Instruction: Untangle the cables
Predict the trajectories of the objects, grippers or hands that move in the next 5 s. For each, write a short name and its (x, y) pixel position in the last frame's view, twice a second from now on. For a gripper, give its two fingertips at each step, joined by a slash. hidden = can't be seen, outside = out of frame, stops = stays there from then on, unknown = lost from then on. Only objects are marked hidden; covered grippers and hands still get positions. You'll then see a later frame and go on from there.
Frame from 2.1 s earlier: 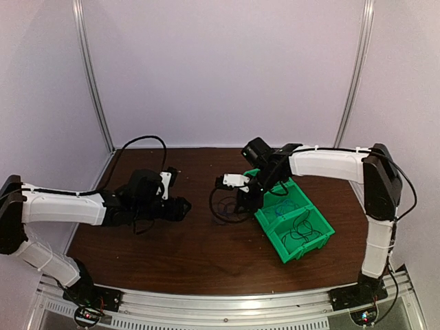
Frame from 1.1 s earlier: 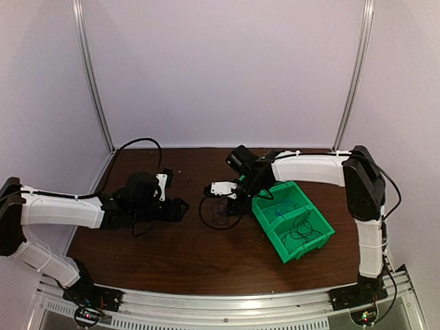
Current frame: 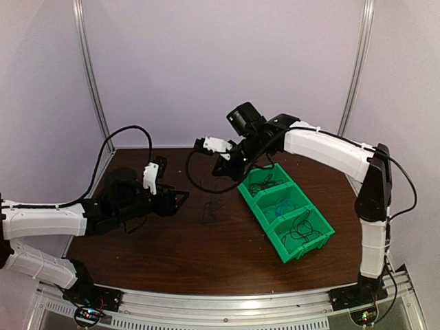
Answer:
dark blue cable: (212, 204) (207, 201) (208, 198) (235, 172) (257, 163) (267, 158) (265, 158) (246, 152) (235, 148) (211, 171) (195, 203)
left gripper: (188, 192)/(188, 195) (190, 160)/(205, 171) (227, 175)/(235, 184) (233, 191)/(237, 196) (233, 197)/(240, 205) (246, 199)/(256, 208) (253, 200)/(255, 202) (204, 208)/(204, 210) (183, 206)/(183, 208) (171, 195)/(171, 198) (166, 198)/(166, 201)
right gripper: (212, 173)/(214, 175) (212, 146)/(212, 149) (210, 132)/(211, 134) (238, 81)/(238, 84) (263, 65)/(263, 69) (272, 60)/(273, 63) (270, 64)/(271, 67) (313, 54)/(314, 56) (324, 51)/(325, 54) (274, 102)/(275, 105) (223, 168)/(224, 174)

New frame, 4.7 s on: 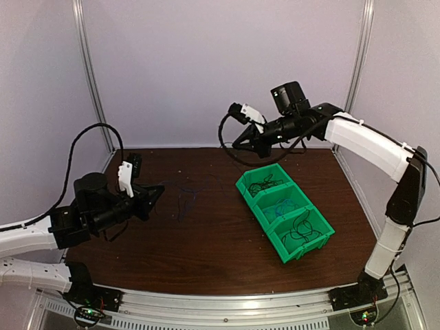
dark blue cable: (195, 188) (196, 215) (197, 221) (196, 217) (187, 197) (183, 188) (180, 182) (181, 186) (197, 177) (204, 172) (211, 166)
left gripper: (164, 186)/(164, 189) (168, 208)/(168, 211) (171, 209)/(172, 212) (171, 204)/(173, 208) (154, 199)/(164, 204) (162, 199)/(168, 202) (171, 198)/(174, 201) (159, 192)/(167, 193) (173, 188)/(175, 190) (182, 200)/(183, 203) (189, 214)/(189, 217)
right gripper: (232, 144)/(233, 146) (215, 189)/(217, 199) (199, 201)/(201, 211) (185, 199)/(188, 206) (178, 172)/(180, 176) (176, 162)/(178, 165) (175, 155)/(177, 157) (178, 164)/(180, 167) (198, 133)/(199, 136) (209, 119)/(209, 122) (218, 107)/(218, 110)

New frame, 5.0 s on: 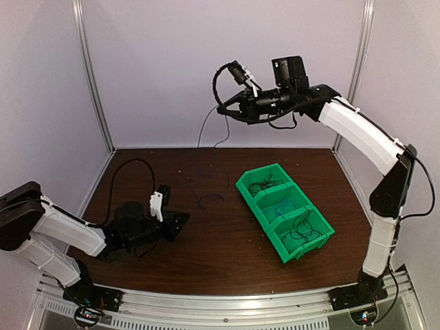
dark blue cable: (210, 168) (224, 145) (215, 159) (213, 162) (212, 164) (214, 158) (233, 130) (274, 118) (292, 150) (288, 198) (290, 220)
left gripper: (189, 214)/(189, 217) (190, 205)/(198, 210) (204, 185)/(211, 189) (212, 183)/(213, 185) (204, 197)/(205, 200) (195, 219)/(196, 222) (193, 220)/(195, 222) (190, 220)/(192, 222) stops
right gripper: (217, 108)/(218, 111) (220, 92)/(221, 95) (215, 99)/(216, 102) (209, 104)/(210, 107) (210, 102)/(210, 104) (215, 92)/(216, 95) (238, 66)/(239, 69) (287, 37)/(288, 40) (308, 69)/(308, 72) (302, 140)/(302, 143) (306, 171)/(307, 174)

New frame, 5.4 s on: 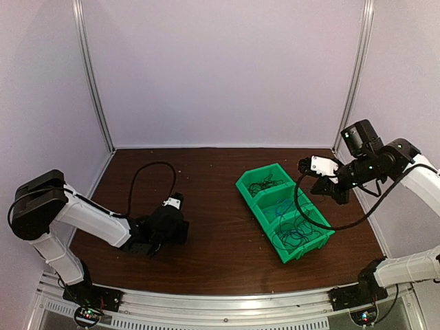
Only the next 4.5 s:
left gripper: (186, 221)/(189, 223) (192, 214)/(195, 215) (188, 217)/(191, 219) (187, 217)/(190, 219) (184, 217)/(188, 218) (184, 217)/(186, 218) (184, 218)/(186, 220) (184, 219)/(186, 221) (185, 217)/(188, 219) (182, 164)/(187, 167)
right gripper: (310, 190)/(311, 192) (307, 210)/(309, 212) (303, 227)/(307, 229) (300, 221)/(304, 223) (292, 244)/(297, 245) (281, 249)/(286, 250) (278, 238)/(282, 240) (286, 233)/(291, 235) (300, 240)/(305, 241) (314, 186)/(319, 190)

